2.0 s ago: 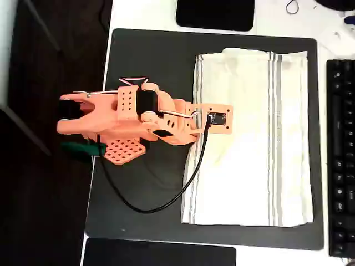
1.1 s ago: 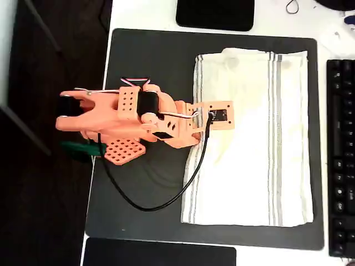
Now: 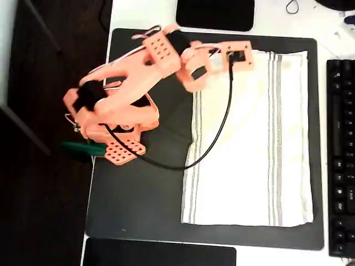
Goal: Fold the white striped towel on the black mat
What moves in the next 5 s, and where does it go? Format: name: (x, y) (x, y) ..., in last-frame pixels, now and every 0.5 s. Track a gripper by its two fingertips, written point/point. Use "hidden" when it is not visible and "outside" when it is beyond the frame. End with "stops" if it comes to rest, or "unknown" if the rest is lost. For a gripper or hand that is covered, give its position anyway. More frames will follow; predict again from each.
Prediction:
white striped towel: (250, 139) (250, 139) (250, 139) (250, 139) (250, 139) (252, 143) (253, 154) (254, 163) stops
gripper: (186, 84)/(186, 83) (219, 61)/(218, 59) (226, 66)/(227, 50) (232, 67)/(233, 61) (234, 58)/(234, 58) (235, 79)/(235, 78) (226, 162)/(226, 161) (216, 215)/(217, 214) (222, 204)/(222, 203) (253, 183)/(254, 183) (232, 211)/(236, 200)

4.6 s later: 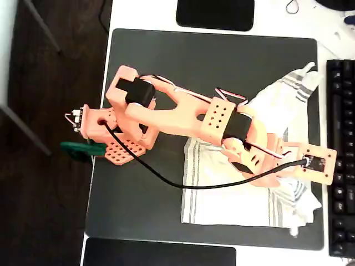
white striped towel: (256, 163) (256, 165) (255, 166) (255, 167) (255, 167) (254, 168) (250, 179) (246, 187) (242, 193) stops
gripper: (256, 184)/(256, 183) (225, 205)/(231, 193) (202, 172)/(220, 164) (220, 146)/(236, 150) (231, 153)/(241, 156) (229, 141)/(230, 141) (187, 164)/(188, 164) (162, 218)/(169, 216) (157, 220)/(171, 204) (216, 200)/(216, 179) (242, 197)/(237, 174)

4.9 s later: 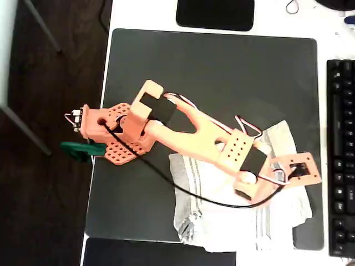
white striped towel: (242, 193) (246, 204) (250, 214) (250, 213) (250, 212) (250, 204) (253, 175) (255, 136) (255, 136) (256, 137) (263, 140)
gripper: (239, 200)/(233, 176) (245, 186)/(245, 185) (246, 228)/(247, 223) (226, 223)/(230, 198) (224, 184)/(228, 164) (228, 176)/(228, 175) (242, 124)/(242, 123) (235, 99)/(235, 86) (201, 127)/(202, 125) (165, 128)/(166, 127) (202, 136)/(202, 136)

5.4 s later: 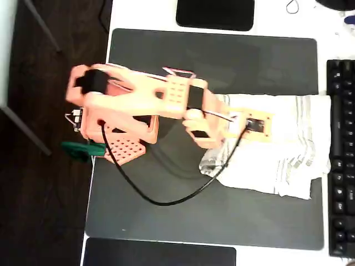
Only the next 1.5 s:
gripper: (200, 143)/(200, 143) (183, 137)/(183, 136) (179, 138)/(179, 138) (174, 140)/(174, 139)

